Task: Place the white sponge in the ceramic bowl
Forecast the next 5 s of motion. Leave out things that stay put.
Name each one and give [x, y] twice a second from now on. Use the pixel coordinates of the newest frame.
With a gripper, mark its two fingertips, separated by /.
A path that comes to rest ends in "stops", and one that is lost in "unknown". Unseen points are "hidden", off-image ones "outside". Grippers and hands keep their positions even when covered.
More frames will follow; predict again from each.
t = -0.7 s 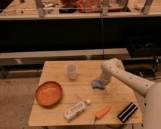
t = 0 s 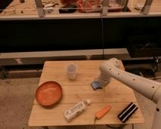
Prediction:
robot's right gripper: [104, 94]/[94, 82] [103, 94]/[93, 82] [99, 91]/[94, 85] [100, 92]/[93, 84] [102, 93]/[93, 83] [99, 88]/[96, 83] [103, 91]/[96, 83] [105, 93]/[94, 82] [105, 93]/[93, 83] [104, 93]/[92, 83] [104, 93]/[92, 84]

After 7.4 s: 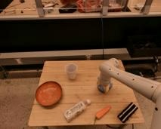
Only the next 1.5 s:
blue sponge: [105, 87] [105, 86] [102, 86] [98, 85]
robot's right gripper: [100, 89]/[99, 89] [100, 89]/[99, 88] [96, 89]/[96, 88] [92, 89]/[91, 88]

